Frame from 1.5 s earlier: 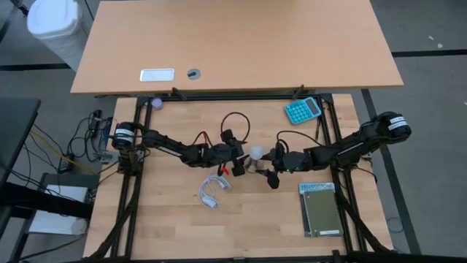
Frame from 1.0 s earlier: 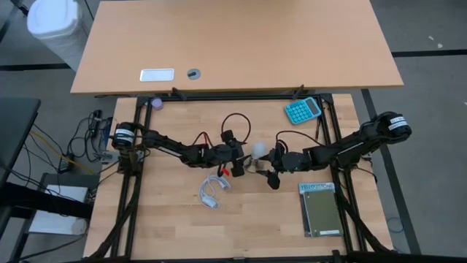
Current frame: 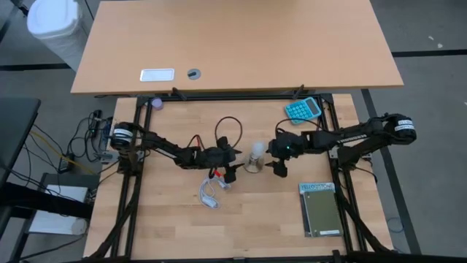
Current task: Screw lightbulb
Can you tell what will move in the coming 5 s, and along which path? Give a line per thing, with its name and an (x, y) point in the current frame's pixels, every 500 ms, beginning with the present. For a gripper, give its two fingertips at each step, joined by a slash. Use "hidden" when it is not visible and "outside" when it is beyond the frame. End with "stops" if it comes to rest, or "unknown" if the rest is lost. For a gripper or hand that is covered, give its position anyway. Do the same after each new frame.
white light bulb: (258, 150) (259, 151) (261, 152) (273, 158) (291, 168) (294, 171) (297, 174) (297, 172) (270, 153) (262, 150) (259, 150)
robot's left gripper: (242, 153)/(245, 163) (251, 154)/(253, 164) (253, 156)/(255, 164) (255, 155)/(256, 163) (251, 154)/(253, 161) (251, 152)/(253, 162) (251, 152)/(254, 162) (252, 149)/(254, 159) (253, 145)/(256, 156) (260, 149)/(261, 160) (260, 147)/(261, 159)
robot's right gripper: (265, 165)/(266, 153) (266, 161)/(267, 149) (267, 161)/(267, 149) (264, 160)/(263, 148) (265, 161)/(265, 151) (287, 176)/(288, 164) (290, 180)/(291, 168) (288, 173)/(289, 167) (261, 154)/(262, 147) (260, 144)/(260, 137) (257, 146)/(257, 139)

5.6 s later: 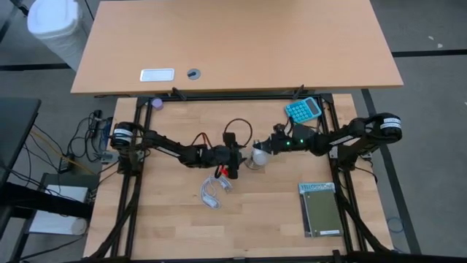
robot's left gripper: (246, 146)/(247, 157) (248, 144)/(248, 154) (252, 148)/(252, 157) (255, 148)/(255, 157) (256, 148)/(255, 155) (258, 150)/(256, 158) (258, 149)/(257, 157) (258, 148)/(257, 156) (256, 144)/(257, 155) (256, 145)/(258, 155) (254, 141)/(256, 150)
robot's right gripper: (253, 145)/(254, 147) (253, 145)/(255, 149) (252, 146)/(254, 150) (250, 149)/(253, 153) (249, 150)/(252, 154) (249, 152)/(252, 156) (248, 151)/(251, 155) (247, 148)/(250, 154) (250, 134)/(252, 141) (254, 124)/(255, 130) (263, 127)/(261, 131)

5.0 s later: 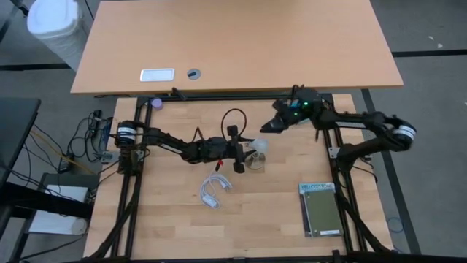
robot's right gripper: (263, 127)/(261, 131) (278, 129)/(279, 127) (274, 146)/(278, 142) (275, 161)/(278, 153) (270, 159)/(274, 151) (264, 163)/(266, 153) (267, 165)/(268, 158) (265, 162)/(266, 153) (263, 161)/(264, 150) (263, 161)/(263, 151) (260, 163)/(260, 153)

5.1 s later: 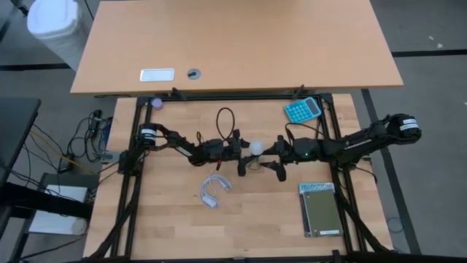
robot's left gripper: (259, 147)/(261, 156) (256, 150)/(258, 159) (256, 149)/(258, 158) (258, 151)/(259, 161) (260, 152)/(261, 162) (260, 150)/(261, 162) (259, 150)/(259, 162) (259, 150)/(259, 162) (257, 152)/(257, 164) (252, 153)/(252, 165) (250, 150)/(251, 162)
robot's right gripper: (259, 163)/(260, 153) (260, 165)/(260, 155) (260, 163)/(260, 154) (260, 164)/(261, 154) (261, 164)/(262, 155) (261, 164)/(262, 155) (261, 165)/(262, 156) (261, 165)/(262, 156) (266, 166)/(267, 157) (270, 161)/(271, 150) (262, 159)/(262, 147)

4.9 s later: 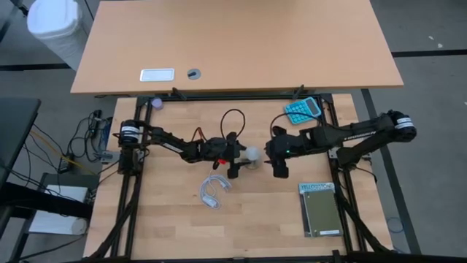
white light bulb: (252, 154) (252, 153) (252, 153) (251, 153) (250, 152) (247, 150) (246, 148) (245, 147) (245, 146) (247, 148) hidden
round metal lamp socket: (251, 160) (250, 159) (251, 159) (250, 159) (250, 158) (250, 156) (249, 154) (248, 151) (248, 150) (249, 152) (250, 155)
robot's left gripper: (251, 150)/(251, 162) (250, 148)/(251, 161) (250, 147)/(252, 161) (247, 145)/(249, 158) (251, 147)/(252, 160) (251, 145)/(252, 157) (251, 143)/(252, 154) (251, 139)/(253, 150) (252, 142)/(254, 152) (253, 144)/(254, 152) (253, 148)/(255, 156)
robot's right gripper: (265, 161)/(265, 149) (257, 160)/(255, 143) (258, 156)/(257, 138) (254, 158)/(251, 141) (254, 158)/(252, 140) (251, 159)/(249, 141) (250, 154)/(249, 137) (249, 154)/(248, 137) (250, 154)/(250, 137) (252, 153)/(251, 136) (254, 158)/(251, 140)

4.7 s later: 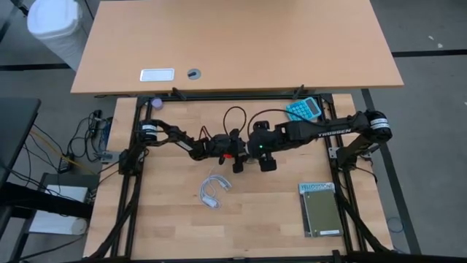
robot's right gripper: (255, 156)/(253, 139) (253, 158)/(249, 141) (250, 156)/(248, 141) (252, 154)/(251, 140) (249, 154)/(249, 141) (249, 154)/(249, 140) (249, 152)/(250, 139) (250, 153)/(250, 141) (250, 152)/(252, 141) (247, 149)/(252, 138) (245, 147)/(250, 137)

